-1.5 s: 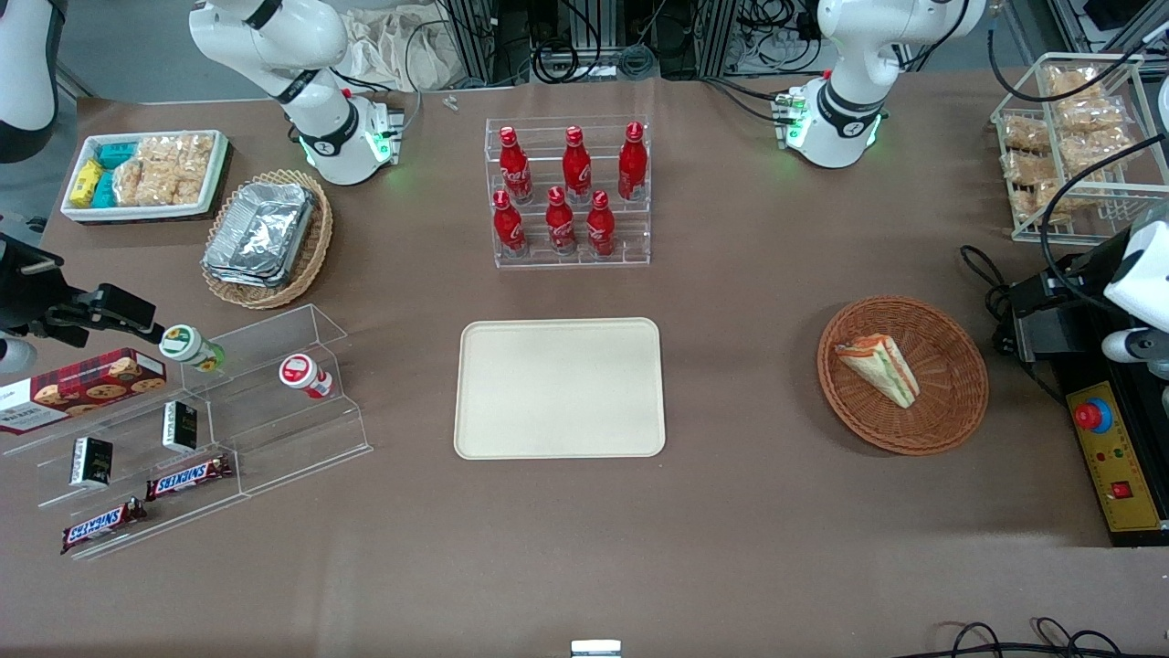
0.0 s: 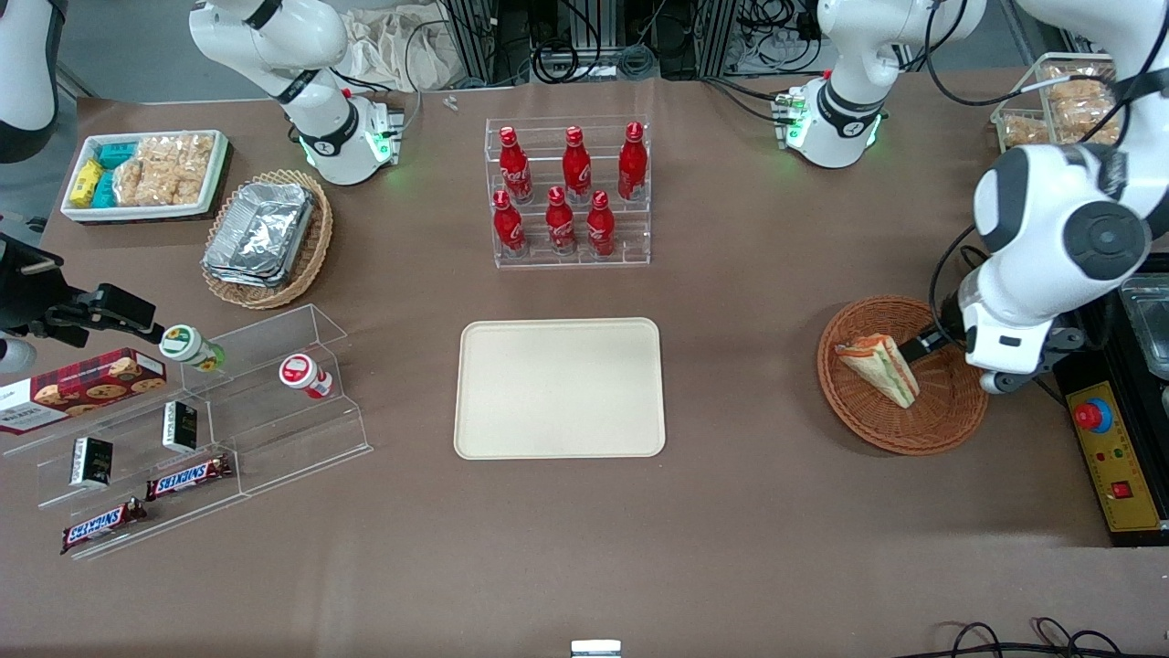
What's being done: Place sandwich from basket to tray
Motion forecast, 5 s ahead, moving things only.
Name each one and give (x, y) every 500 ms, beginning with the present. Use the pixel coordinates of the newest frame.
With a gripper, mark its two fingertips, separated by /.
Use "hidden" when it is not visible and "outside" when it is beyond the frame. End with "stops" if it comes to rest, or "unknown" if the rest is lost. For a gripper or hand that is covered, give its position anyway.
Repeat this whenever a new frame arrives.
triangular wrapped sandwich: (879, 367) (879, 367) (880, 367) (889, 362) (942, 321) (935, 310) (839, 329) (725, 360) (688, 367) (660, 376) (645, 378)
gripper: (910, 354)/(957, 322) (883, 373)/(915, 335) (872, 381)/(901, 346) (889, 368)/(899, 354) (945, 319)/(954, 309) (953, 302)/(962, 298) (819, 323)/(829, 321) (718, 339)/(727, 338) (681, 355)/(690, 352) (648, 364)/(657, 362) (636, 367)/(649, 365)

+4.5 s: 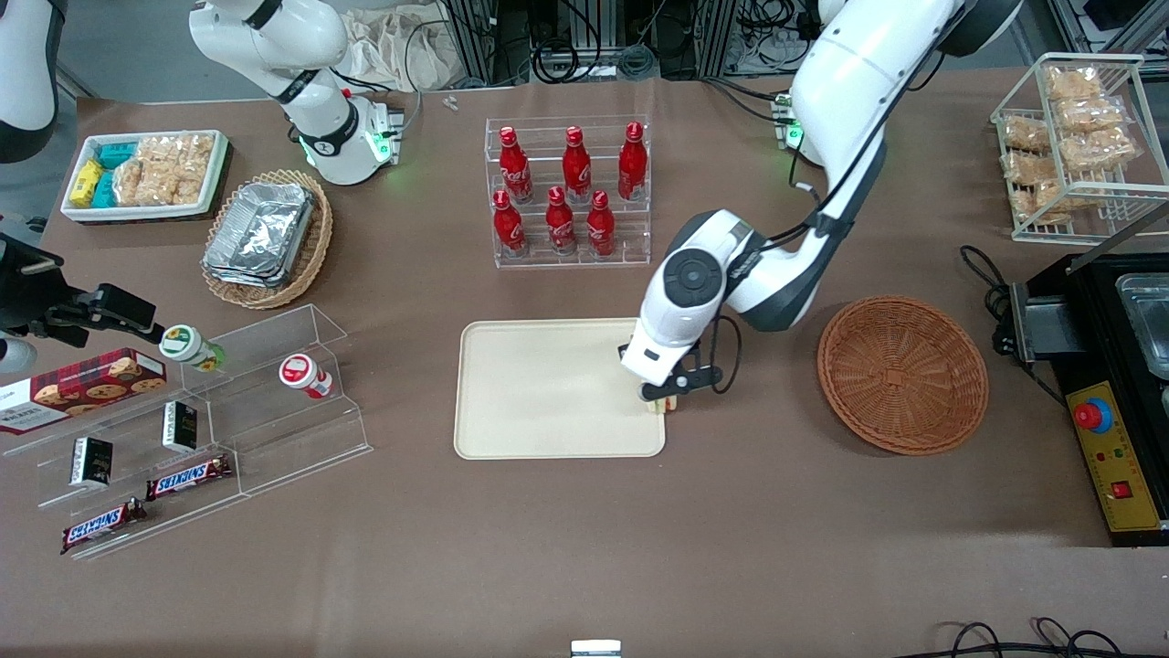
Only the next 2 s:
gripper: (648, 365)/(656, 362) (636, 367)/(649, 365) (637, 368)/(683, 358) (757, 343)/(815, 330) (899, 321)/(969, 313)

